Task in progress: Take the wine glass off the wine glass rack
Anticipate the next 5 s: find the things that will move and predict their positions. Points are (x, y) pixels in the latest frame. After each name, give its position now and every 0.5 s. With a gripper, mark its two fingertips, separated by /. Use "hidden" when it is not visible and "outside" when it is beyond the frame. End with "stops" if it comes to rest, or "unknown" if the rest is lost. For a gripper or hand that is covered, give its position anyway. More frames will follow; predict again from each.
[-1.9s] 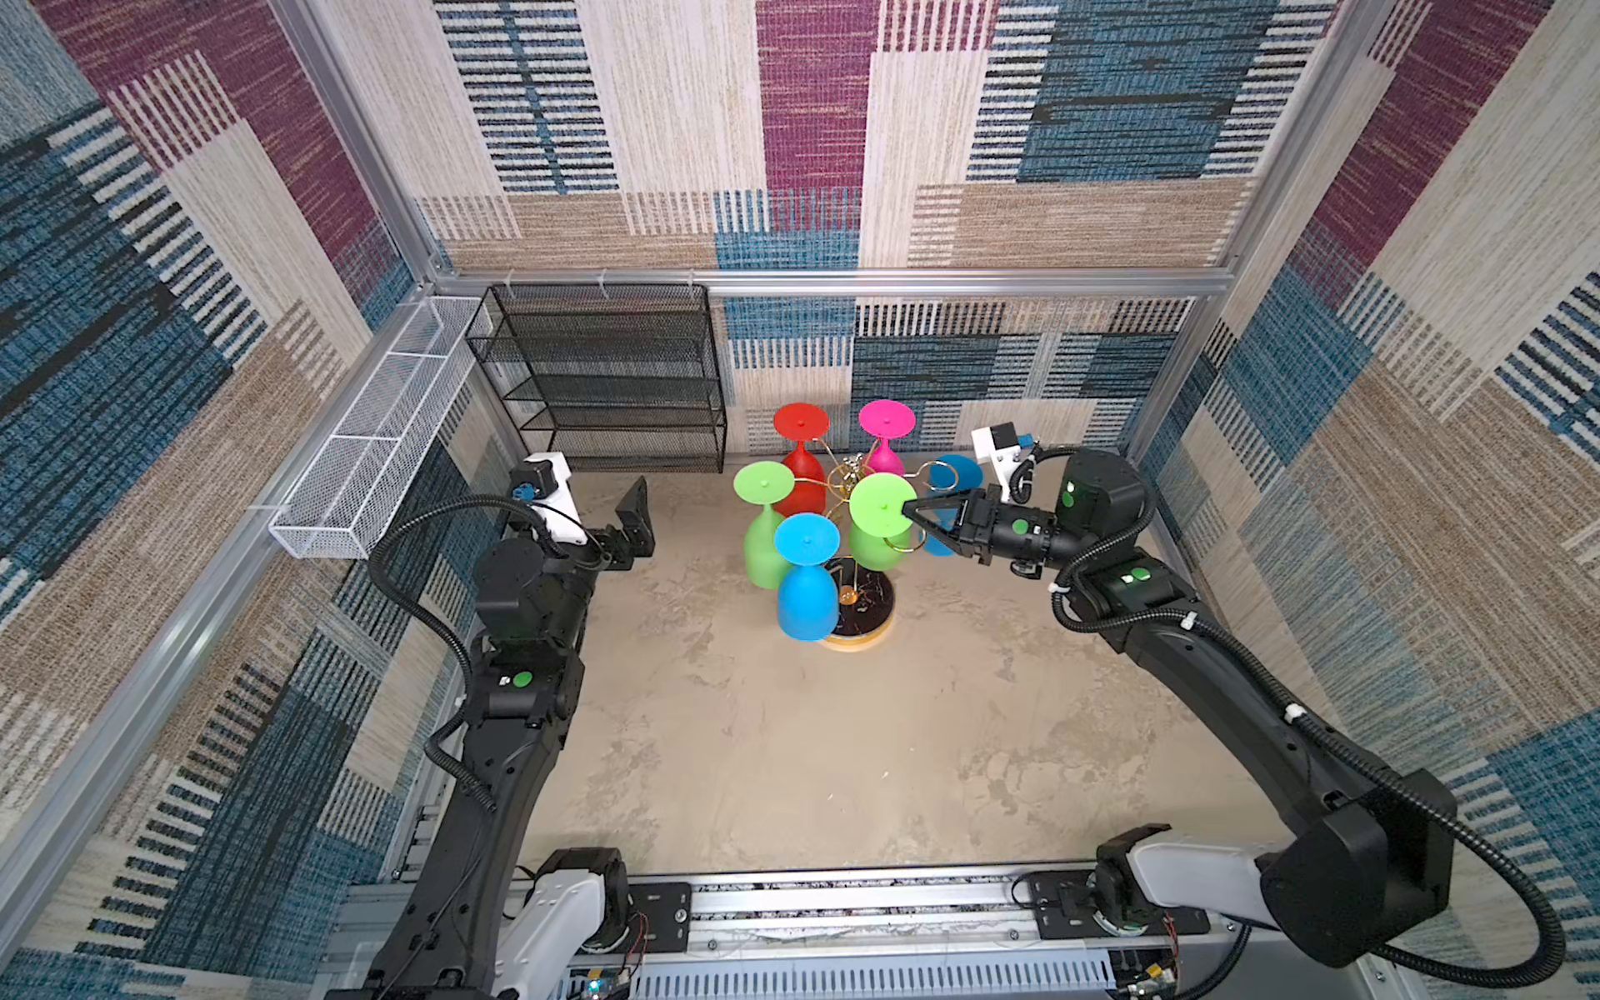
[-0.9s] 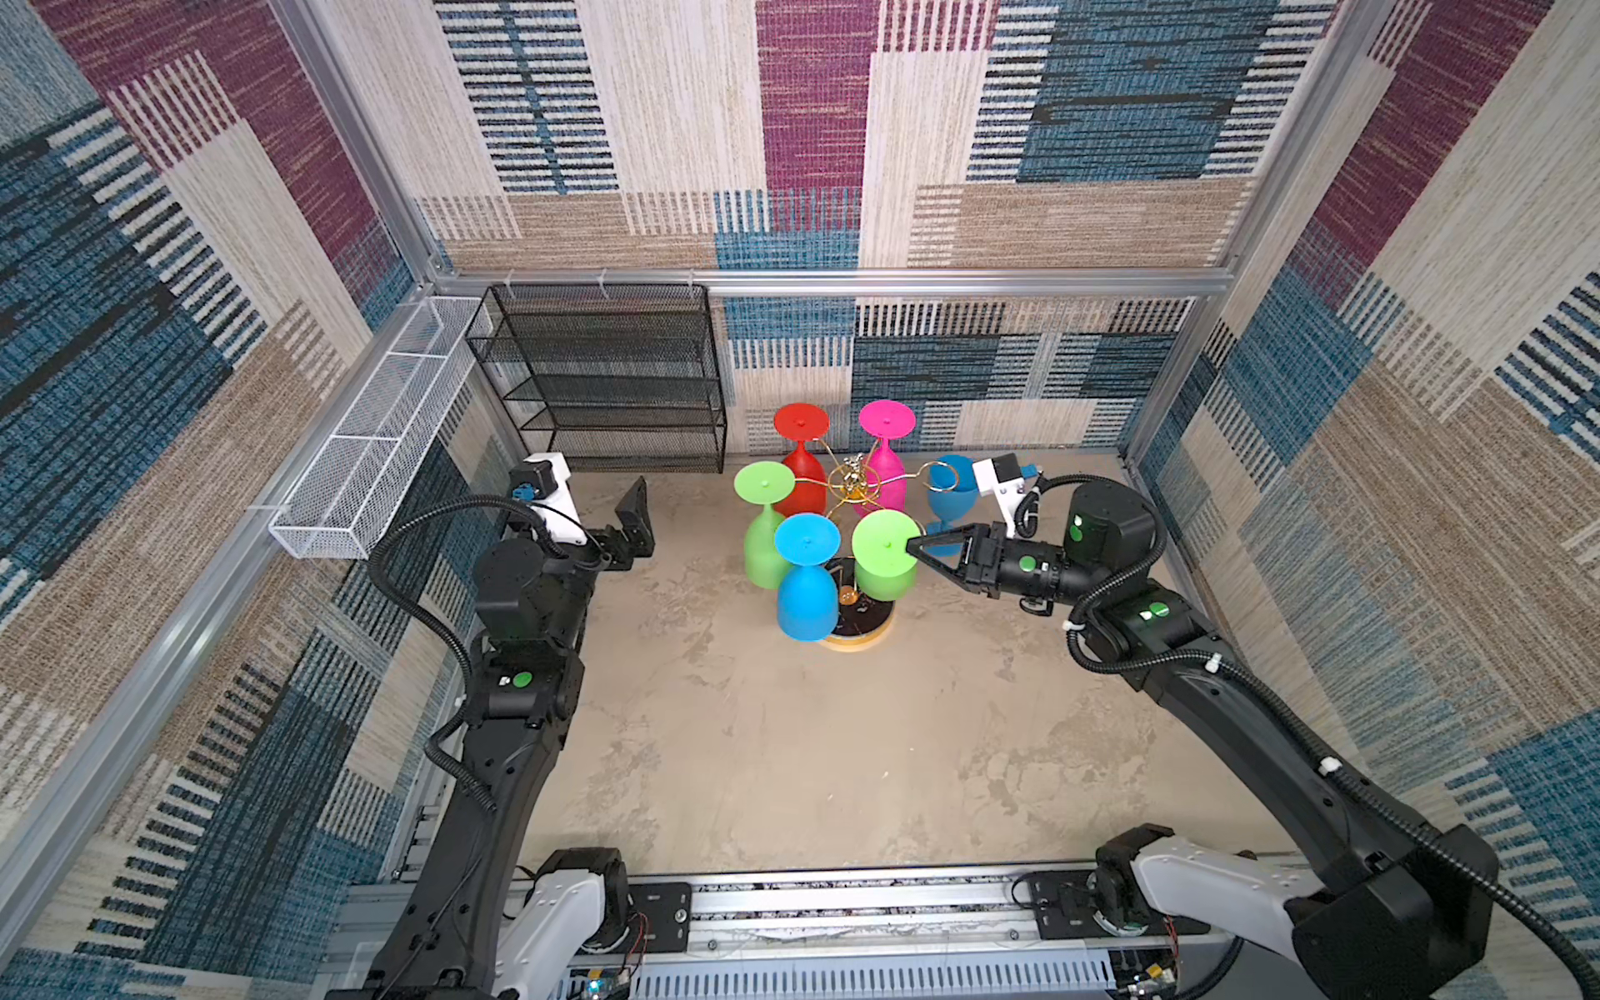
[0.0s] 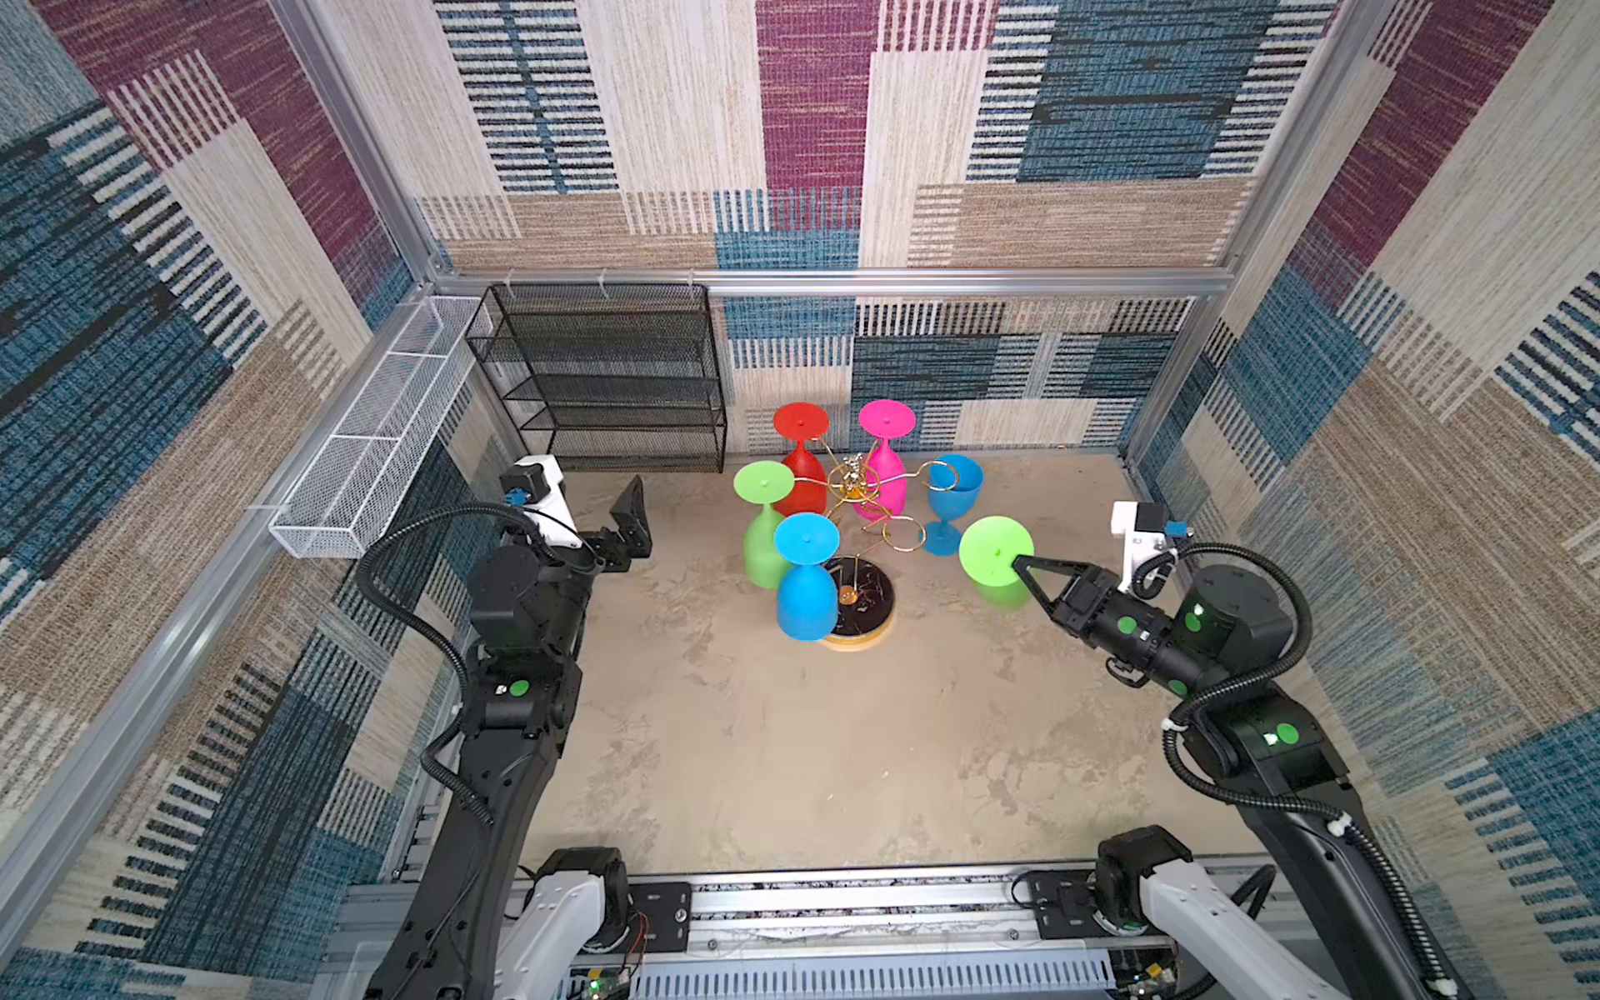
green wine glass: (997, 562) (1063, 430) (972, 419) (882, 409) (813, 407) (793, 410) (782, 409) (766, 393) (777, 402) (784, 409) (790, 410)
robot's left gripper: (562, 483)/(636, 480) (568, 435)/(633, 437) (699, 412)/(725, 431) (773, 422)/(789, 442) (786, 435)/(798, 451) (790, 448)/(794, 455) (783, 443)/(783, 444) (759, 400)/(760, 399) (777, 408)/(777, 407) stops
robot's right gripper: (1014, 560)/(1015, 561) (1065, 444)/(1067, 445) (999, 402)/(1001, 401) (892, 426)/(893, 424) (836, 444)/(837, 441) (820, 446)/(821, 444) (821, 453)/(827, 439) (855, 502)/(907, 442) (793, 466)/(839, 396) (762, 449)/(802, 378) (765, 449)/(794, 392)

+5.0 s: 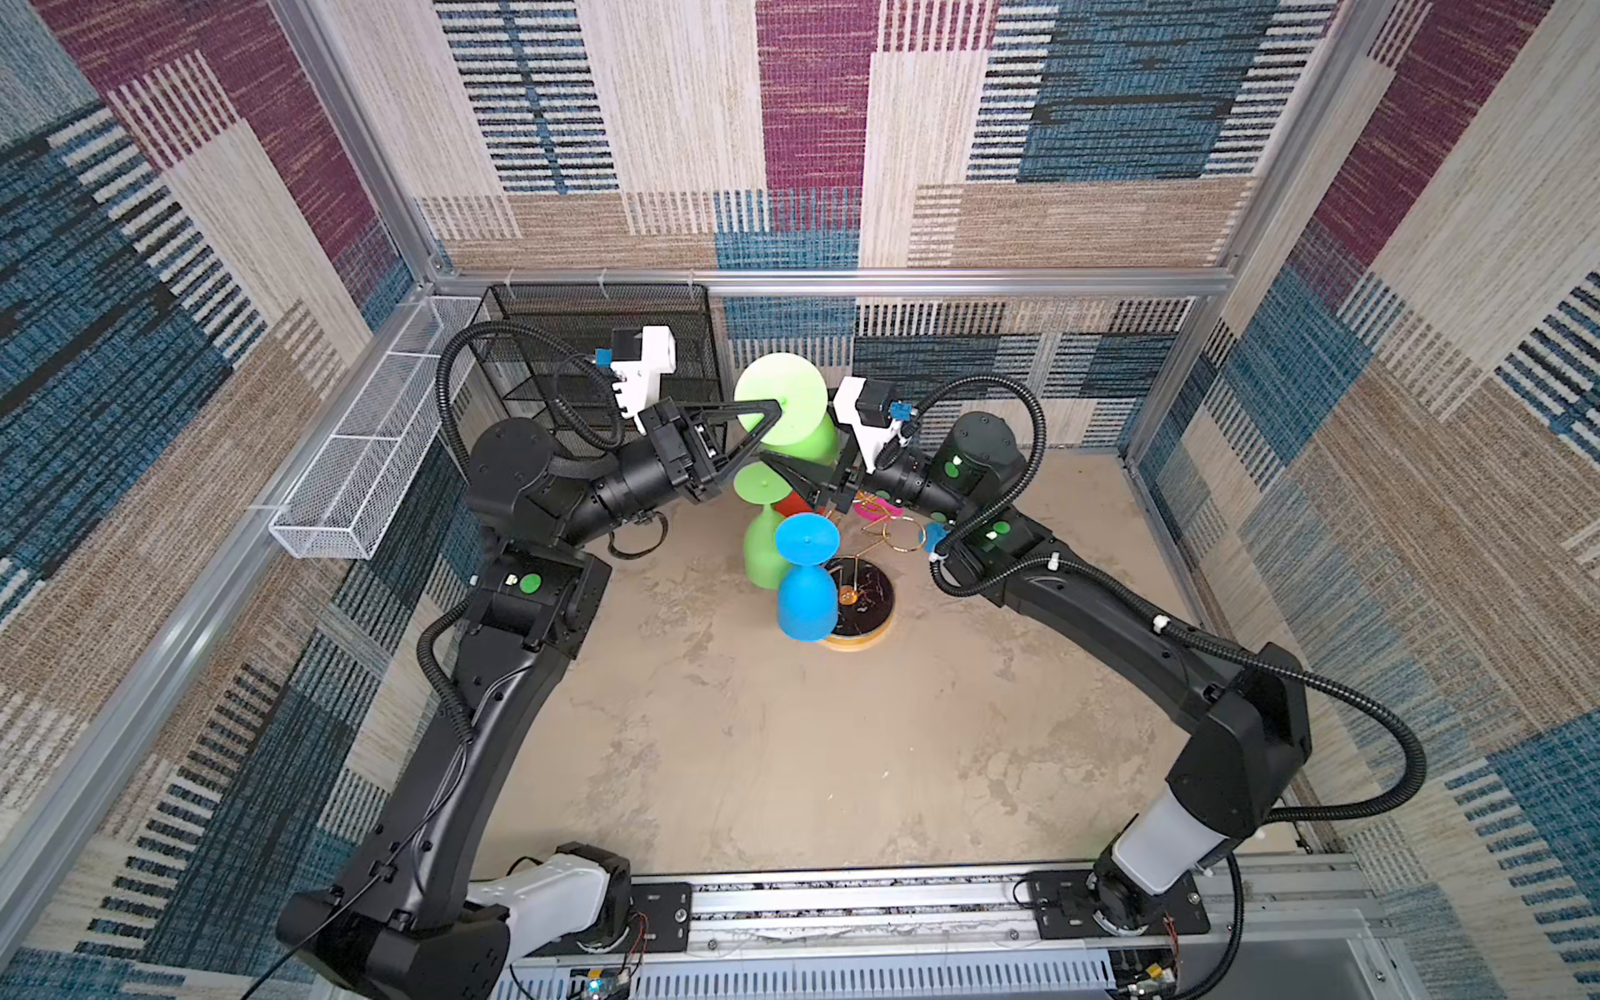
green wine glass: (790, 410) (813, 391) (851, 417) (840, 461) (813, 483) (800, 490) stops
robot's left gripper: (778, 410)/(777, 409) (763, 406)/(760, 395) (715, 398)/(748, 420) (740, 401)/(772, 449) (760, 425)/(781, 464) (770, 450)/(772, 455) (736, 417)/(738, 420) (700, 437)/(702, 438) (703, 446)/(706, 448) (706, 446)/(708, 447) (695, 442)/(720, 454)
robot's right gripper: (765, 449)/(794, 392) (777, 437)/(809, 387) (827, 463)/(867, 426) (823, 515)/(862, 481) (790, 539)/(827, 502) (788, 548)/(824, 511) (818, 549)/(863, 494) (902, 508)/(945, 474) (872, 501)/(900, 480) (833, 499)/(849, 486) (829, 486)/(831, 485)

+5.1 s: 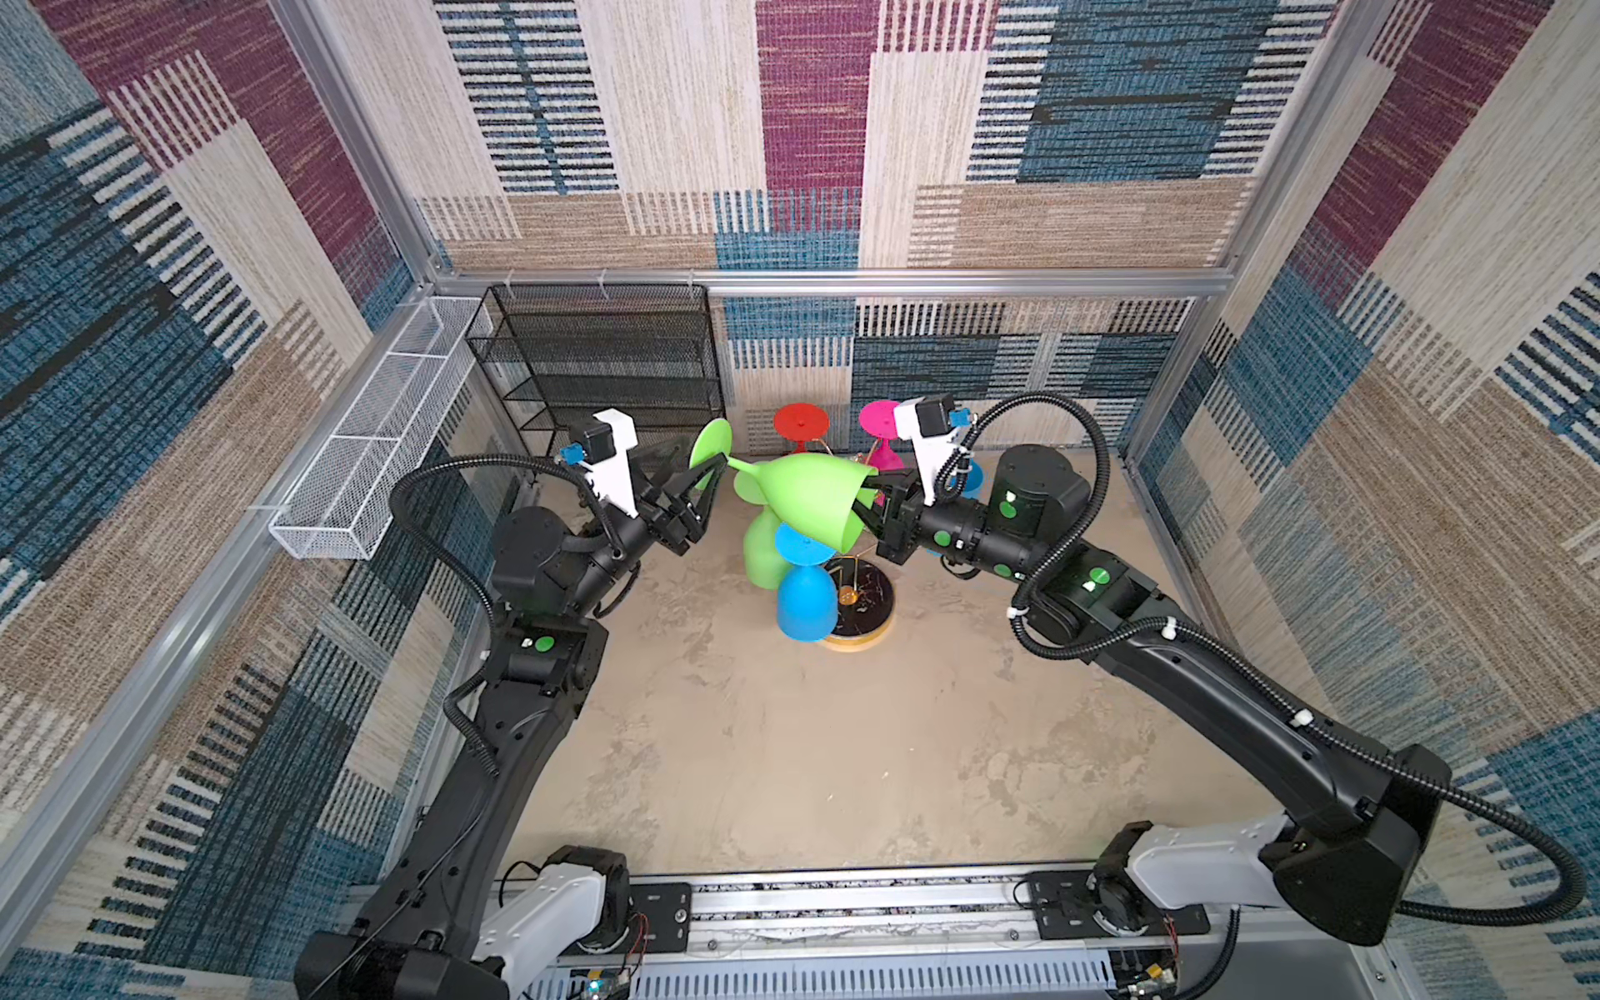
green wine glass: (792, 490) (972, 392) (1075, 432) (1055, 450) (1037, 481) (1019, 511) stops
robot's left gripper: (686, 439)/(723, 457) (619, 441)/(692, 457) (573, 474)/(648, 473) (552, 480)/(628, 473) (554, 483)/(628, 476) (558, 482)/(632, 477) (565, 481)/(638, 478) (566, 479)/(639, 477) (561, 469)/(633, 464) (640, 512)/(679, 512) (720, 565)/(730, 555)
robot's right gripper: (835, 481)/(837, 480) (1009, 399)/(1012, 399) (1110, 441)/(1114, 441) (1087, 471)/(1090, 471) (1070, 500)/(1073, 500) (1055, 514)/(1058, 514) (1044, 519)/(1052, 519) (1034, 494)/(1060, 494) (1033, 445)/(1092, 452) (1037, 470)/(1099, 477) (1023, 485)/(1079, 490)

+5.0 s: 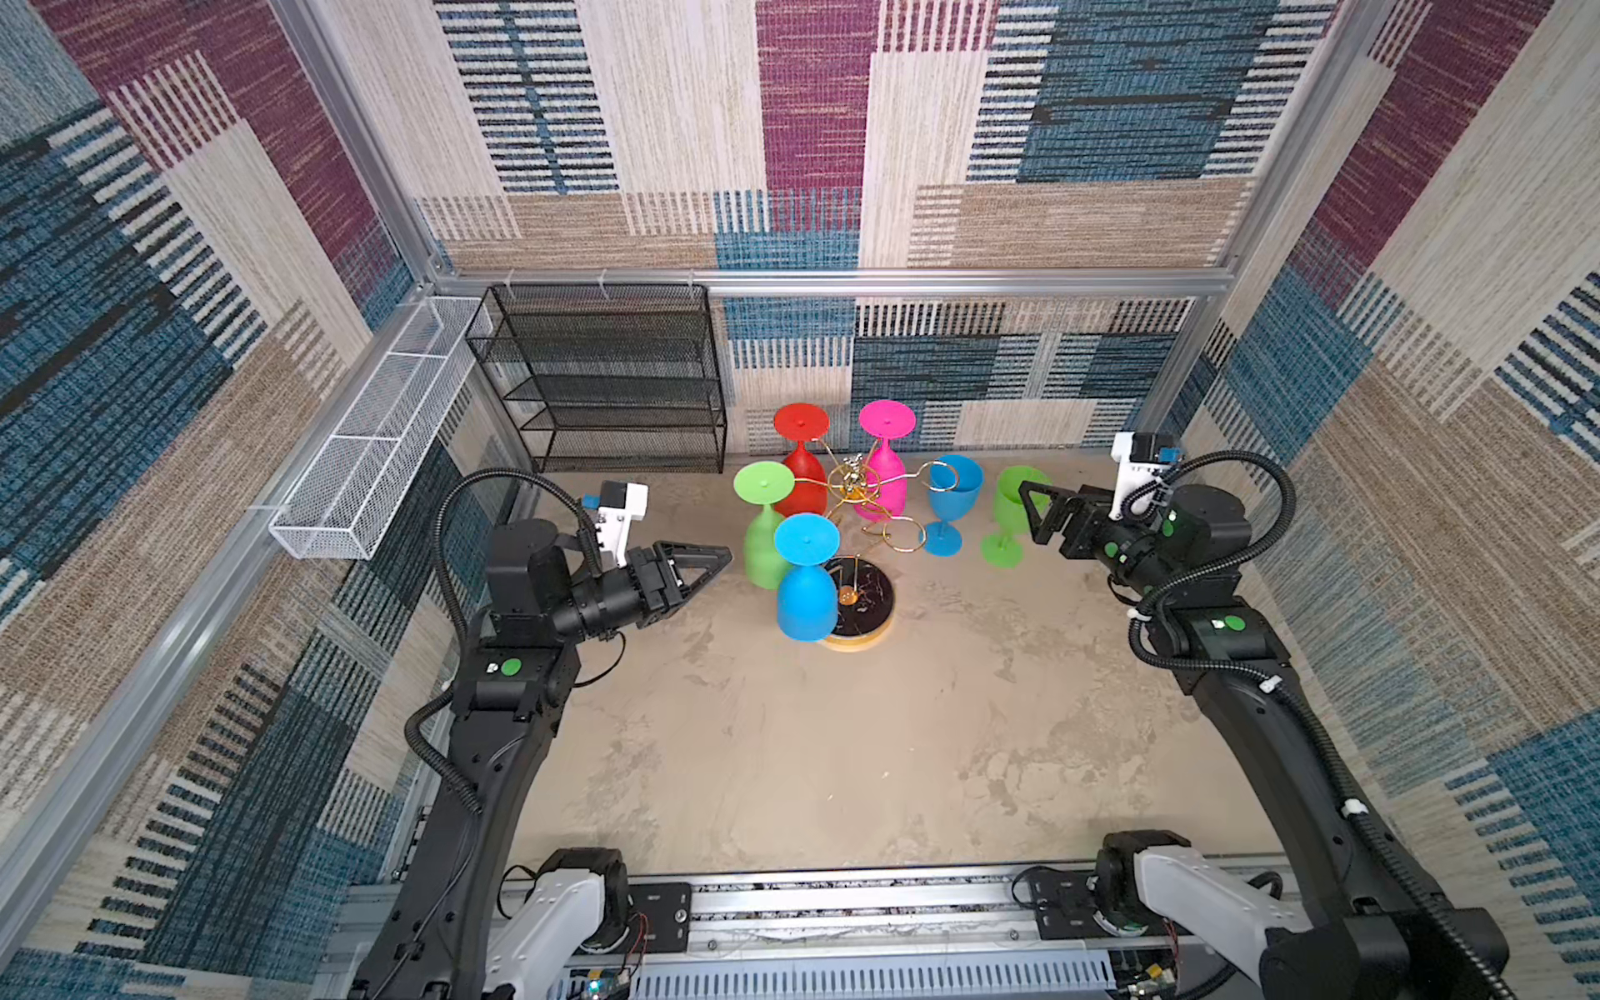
blue wine glass: (808, 580) (808, 580) (808, 580) (808, 580) (808, 570) (800, 562) (808, 560) (810, 554) (812, 547) stops
robot's left gripper: (720, 565)/(730, 554) (762, 570)/(773, 560) (780, 558)/(788, 550) (785, 550)/(792, 544) (787, 545)/(790, 542) (786, 540)/(787, 539) (788, 531)/(789, 530) (790, 518)/(791, 517) stops

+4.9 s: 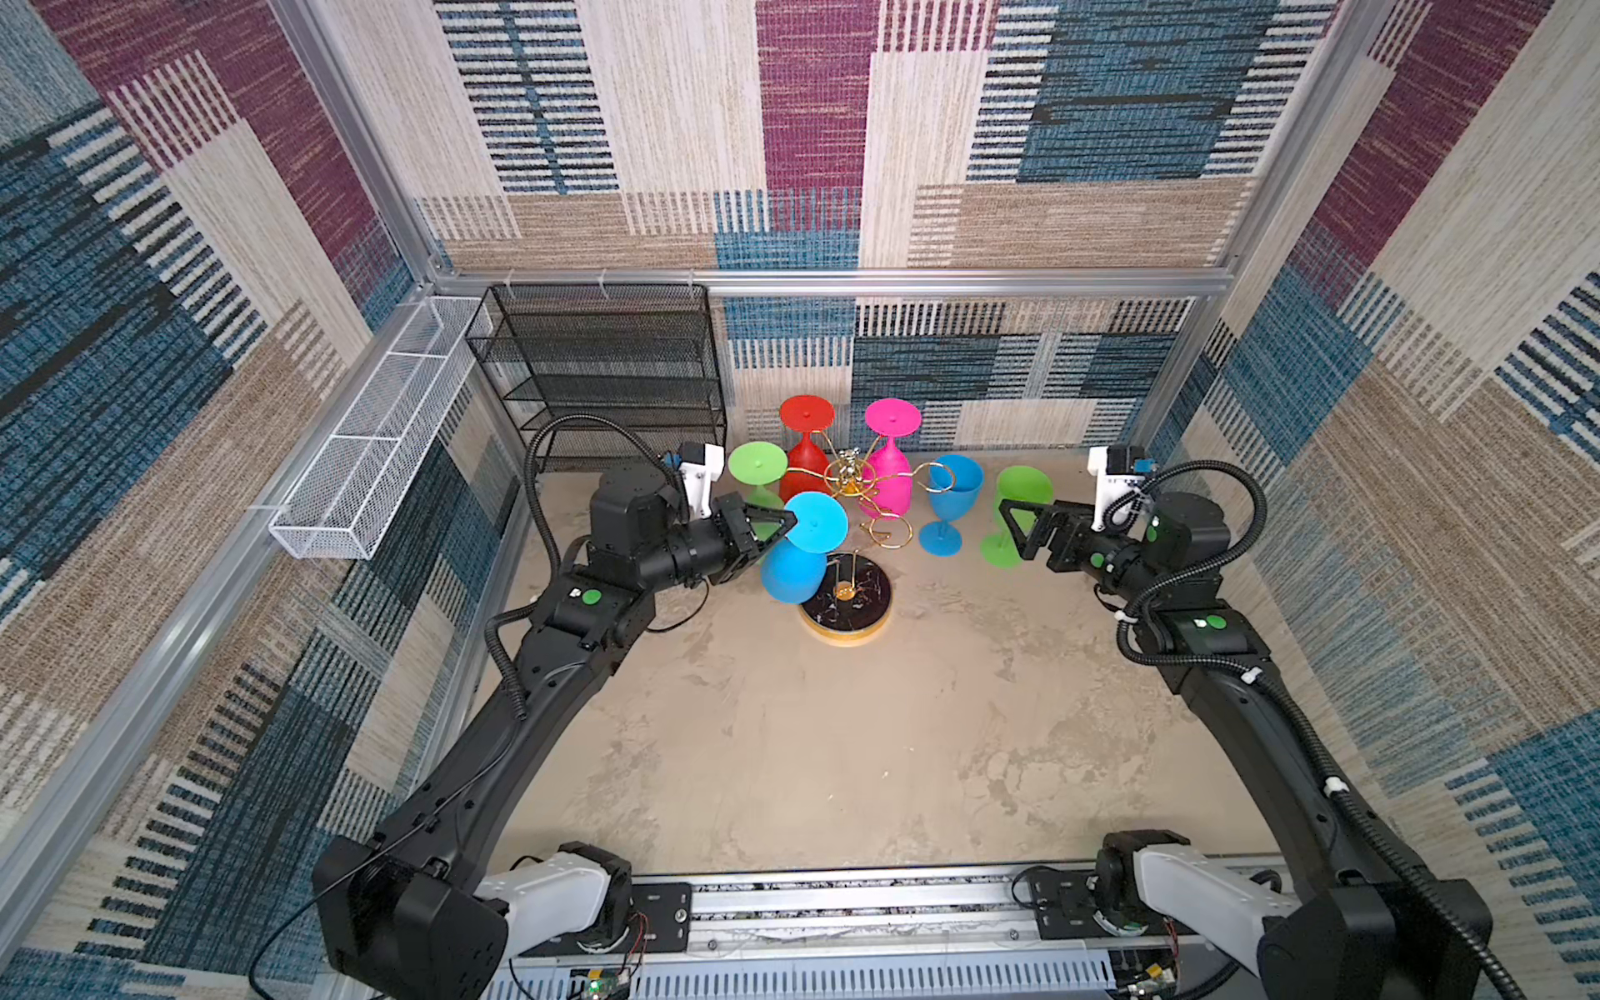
blue wine glass: (803, 547) (790, 532) (790, 532) (790, 532) (788, 530) (788, 522) (785, 518) (783, 517) (783, 515) (738, 518) (694, 522)
robot's left gripper: (792, 518)/(793, 517) (784, 507)/(785, 506) (787, 506)/(788, 505) (788, 505)/(789, 503) (789, 501)/(791, 500) (784, 496)/(785, 495) (781, 491)/(782, 489) (783, 491)/(785, 490) (785, 488)/(787, 487) (771, 485)/(773, 484) (740, 497)/(742, 496)

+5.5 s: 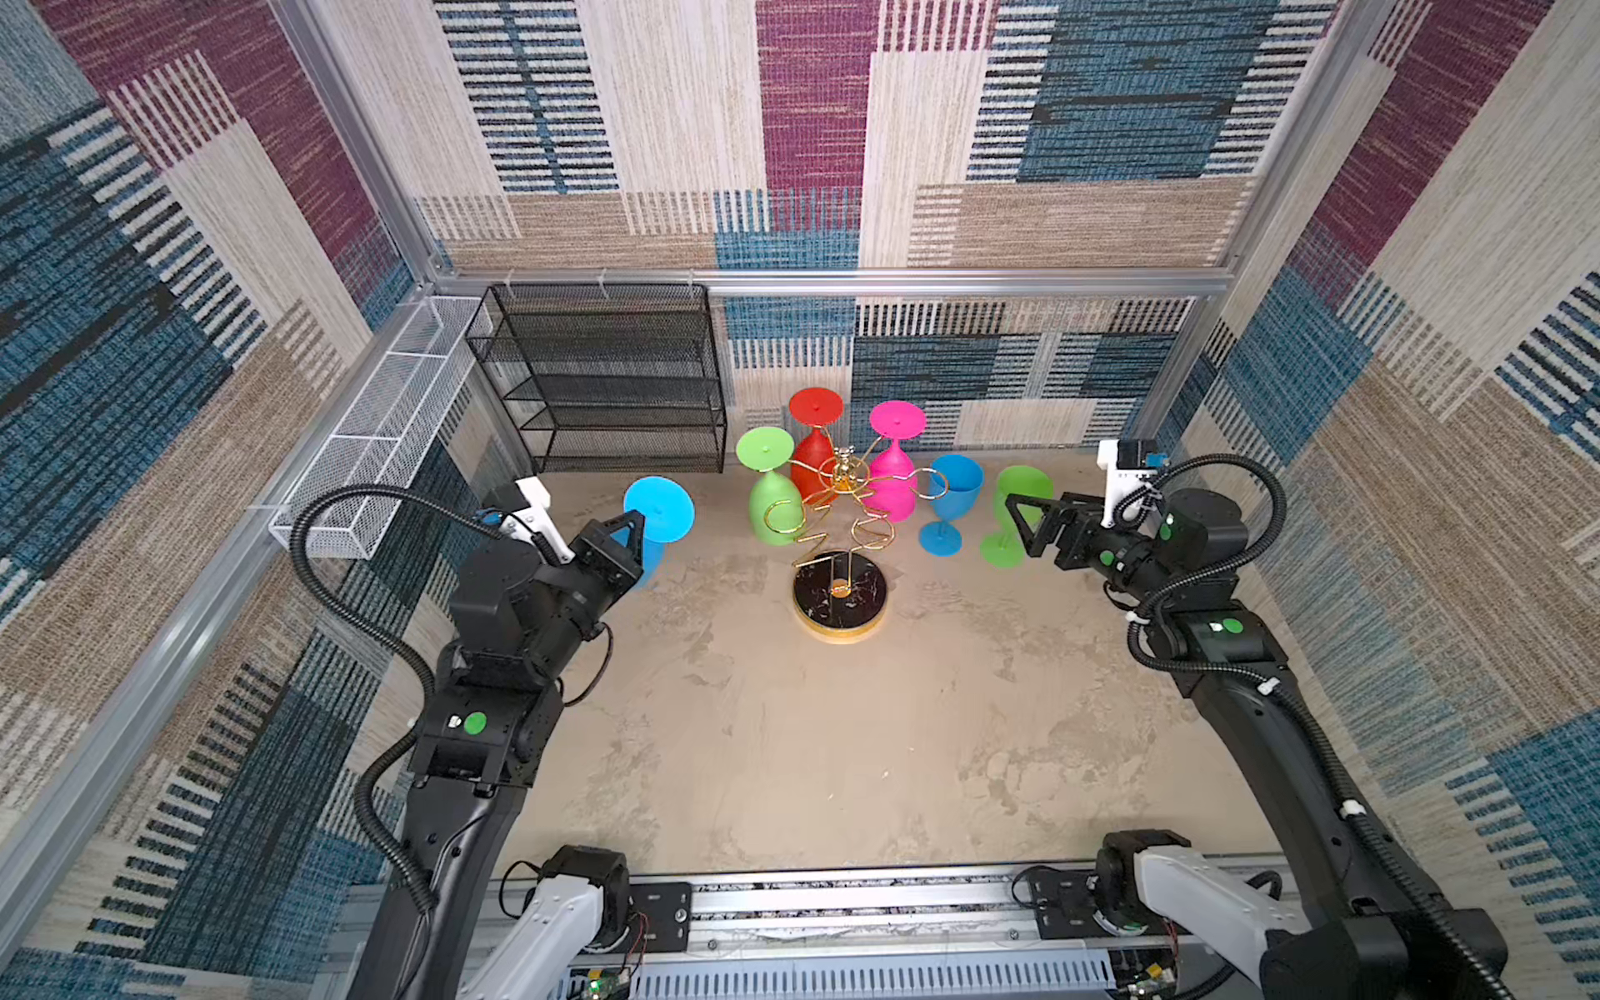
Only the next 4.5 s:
blue wine glass: (650, 525) (664, 491) (677, 457) (695, 450) (712, 442) (723, 436) stops
robot's left gripper: (638, 517)/(640, 515) (615, 475)/(616, 474) (640, 449)/(640, 448) (648, 415)/(647, 414) (673, 420)/(672, 419) (676, 418)/(676, 416) stops
robot's right gripper: (1010, 499)/(1061, 498) (1017, 480)/(1068, 465) (948, 514)/(990, 451) (839, 510)/(877, 430) (763, 492)/(797, 412) (727, 485)/(755, 406) (704, 493)/(729, 414) (704, 487)/(726, 424) (694, 488)/(720, 415) (701, 475)/(724, 421)

